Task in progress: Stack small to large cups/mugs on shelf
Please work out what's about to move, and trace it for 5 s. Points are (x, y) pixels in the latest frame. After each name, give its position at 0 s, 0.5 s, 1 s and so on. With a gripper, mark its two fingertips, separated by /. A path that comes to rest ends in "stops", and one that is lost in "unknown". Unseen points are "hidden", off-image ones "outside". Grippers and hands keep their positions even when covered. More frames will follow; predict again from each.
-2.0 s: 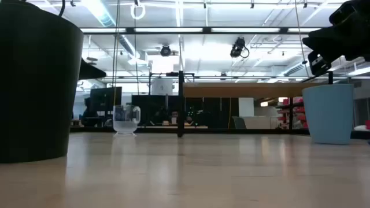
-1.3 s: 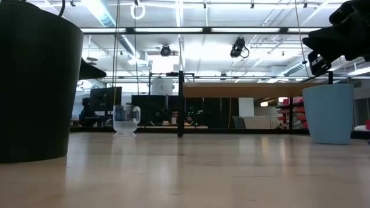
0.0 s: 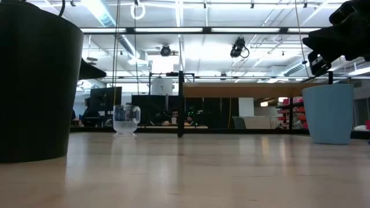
robot's left gripper: (106, 76)/(106, 76) (106, 76)/(106, 76) (106, 76)/(106, 76) (108, 59)/(108, 58) (100, 27)/(99, 25) outside outside (117, 43)/(119, 42) (125, 80)/(128, 79) (121, 90)/(126, 89) (115, 107)/(122, 106)

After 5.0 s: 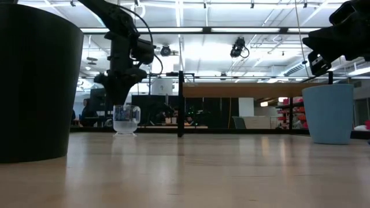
clear glass mug: (126, 120) (126, 120) (126, 120) (139, 83) (151, 46) (172, 11) (207, 15) (232, 56) (237, 103) (234, 110) (225, 112)
robot's left gripper: (115, 107)/(122, 106) (115, 113)/(122, 113) (119, 113)/(121, 113) (122, 108)/(122, 108) (136, 54)/(137, 54) (160, 8)/(160, 8) (196, 5)/(196, 5) (225, 68)/(225, 68) (225, 96)/(225, 96) (222, 101)/(222, 101) (215, 103)/(215, 103)

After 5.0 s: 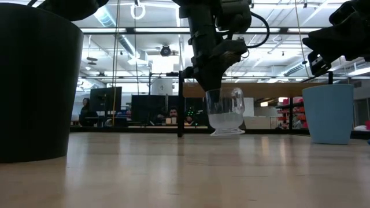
tall black cup: (30, 84) (30, 84) (30, 84) (30, 84) (30, 84) (30, 84) (30, 84) (30, 84) (31, 84) (50, 72) (133, 18)
robot's left gripper: (215, 103)/(215, 103) (212, 109)/(213, 109) (212, 111)/(216, 111) (210, 101)/(217, 98) (179, 66)/(185, 62) (151, 16)/(156, 7) (20, 1)/outside (42, 36)/(49, 27) (31, 58)/(39, 51) (33, 63)/(37, 59) (109, 5)/(110, 4)

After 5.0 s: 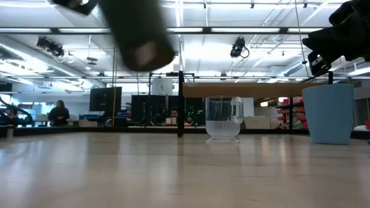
tall black cup: (133, 18) hidden (242, 27) (237, 50) (233, 73) (230, 92) (235, 97) (238, 97) stops
robot's left gripper: (109, 5)/(110, 4) outside (217, 28)/(218, 28) (205, 63)/(206, 63) (206, 71)/(206, 71) (208, 80)/(208, 80) (214, 80)/(220, 77) (213, 72)/(223, 65) (205, 28)/(213, 18) outside outside
robot's right gripper: (308, 37)/(303, 42) (308, 37)/(303, 43) (308, 37)/(303, 43) (308, 37)/(303, 43) (308, 38)/(303, 43) (308, 39)/(303, 44) (308, 39)/(303, 44) (308, 39)/(303, 44) (307, 36)/(302, 42) (307, 3)/(302, 11) outside

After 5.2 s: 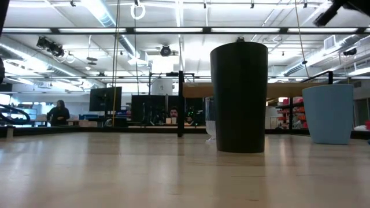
robot's left gripper: outside (135, 22)/(138, 22) (128, 69)/(129, 69) (128, 57)/(129, 56) (96, 86)/(97, 85) (71, 113)/(73, 112) (71, 114)/(73, 113) (72, 114)/(74, 113) stops
robot's right gripper: outside outside outside (252, 21)/(254, 25) (237, 71)/(240, 73) (228, 87)/(231, 90) (229, 95)/(232, 98) (227, 102)/(231, 104) (227, 110)/(230, 112) (226, 113)/(229, 115) (226, 110)/(229, 112)

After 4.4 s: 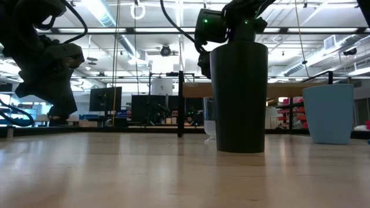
clear glass mug: (221, 119) hidden hidden hidden hidden (266, 38) (280, 57) (285, 66) (283, 65) (284, 66) (285, 70)
robot's right gripper: (226, 113)/(229, 115) (225, 110)/(229, 112) (227, 110)/(229, 111) (239, 91)/(239, 91) (258, 35)/(259, 35) (274, 38)/(274, 38) (289, 60)/(289, 60) (289, 62)/(289, 62) (287, 61)/(287, 61) (292, 63)/(292, 63) (290, 68)/(290, 68)

